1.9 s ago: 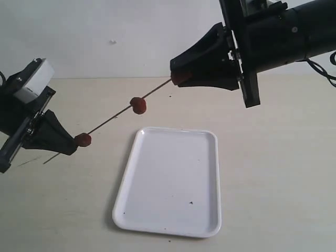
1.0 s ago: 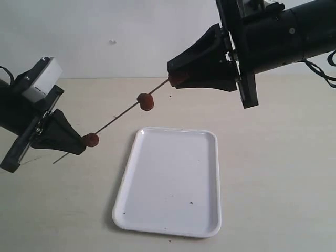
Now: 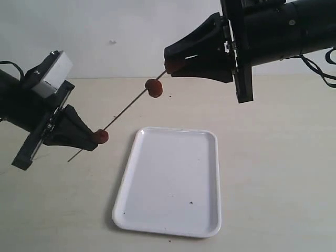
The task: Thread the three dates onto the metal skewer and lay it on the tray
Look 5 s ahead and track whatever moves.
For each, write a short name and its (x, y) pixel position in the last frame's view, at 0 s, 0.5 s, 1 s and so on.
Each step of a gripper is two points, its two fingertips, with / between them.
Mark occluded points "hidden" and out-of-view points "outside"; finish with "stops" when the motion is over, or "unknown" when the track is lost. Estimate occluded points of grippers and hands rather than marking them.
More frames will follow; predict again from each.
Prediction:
thin metal skewer: (133, 102) (133, 102) (138, 108) (143, 114) (147, 114) (146, 85) (146, 57) (149, 63) (154, 75) (160, 87) (160, 87)
dark red date: (101, 137) (100, 137) (104, 140) (108, 143) (113, 141) (123, 118) (133, 96) (135, 105) (135, 119) (135, 134) (135, 134)
dark red date: (154, 88) (154, 89) (161, 95) (167, 102) (172, 98) (171, 54) (169, 10) (168, 23) (170, 49) (171, 75) (171, 77)
dark red date: (175, 64) (175, 65) (179, 76) (183, 87) (186, 96) hidden hidden hidden hidden (194, 35) (181, 54)
robot's left gripper: (100, 149)/(99, 150) (100, 148)/(99, 149) (99, 150)/(98, 151) (99, 149)/(99, 151) (109, 156)/(109, 157) (106, 161)/(105, 162) (132, 118)/(133, 119) (141, 126)/(141, 127) (139, 142)/(139, 143) (136, 150)/(136, 151) (136, 150)/(136, 151)
robot's right gripper: (161, 56)/(167, 72) (161, 56)/(167, 72) (162, 72)/(174, 93) (163, 71)/(174, 93) (162, 67)/(177, 93) (188, 41)/(200, 65) (263, 49)/(274, 56) (293, 51)/(305, 54) (263, 32)/(273, 37) (221, 11)/(228, 20) (182, 51)/(190, 57)

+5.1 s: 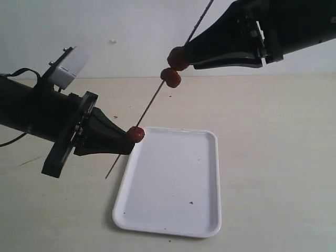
thin metal skewer: (160, 87) (157, 92) (154, 98) (154, 146) (168, 170) (169, 172) (163, 177) (162, 187) (158, 190) (159, 190) (164, 188)
dark red date: (135, 134) (141, 129) (147, 124) (152, 157) (167, 178) (168, 180) (161, 188) (159, 197) (155, 198) (157, 199) (162, 198)
dark red date: (171, 77) (168, 76) (165, 75) (164, 121) (175, 147) (175, 149) (168, 156) (167, 163) (164, 164) (165, 164) (168, 163)
dark red date: (179, 58) (176, 56) (174, 54) (170, 106) (178, 134) (178, 137) (171, 142) (170, 149) (167, 150) (166, 150) (168, 148)
robot's left gripper: (136, 150)/(136, 151) (140, 139)/(140, 140) (143, 139)/(144, 139) (153, 174)/(154, 174) (171, 201)/(172, 200) (170, 195)/(175, 193) (163, 198)/(183, 192) (165, 210)/(186, 203) (151, 205)/(173, 201) (157, 198)/(180, 195) (132, 157)/(141, 158)
robot's right gripper: (182, 57)/(190, 62) (212, 66)/(222, 68) (298, 50)/(312, 49) (300, 51)/(314, 50) (301, 51)/(314, 50) (301, 51)/(314, 50) (301, 50)/(314, 50) (301, 50)/(314, 50) (297, 54)/(311, 53) (296, 51)/(310, 51) (289, 57)/(302, 57)

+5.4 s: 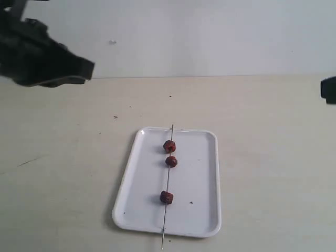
robot's left gripper: (87, 83)/(87, 83) (14, 143)/(14, 143) (5, 140)/(5, 140) outside outside outside stops
robot's right gripper: (320, 89)/(320, 89) (331, 139)/(331, 139) (331, 138)/(332, 138) (331, 138)/(332, 138) (331, 138)/(332, 138) (331, 138)/(332, 138) outside outside outside stops

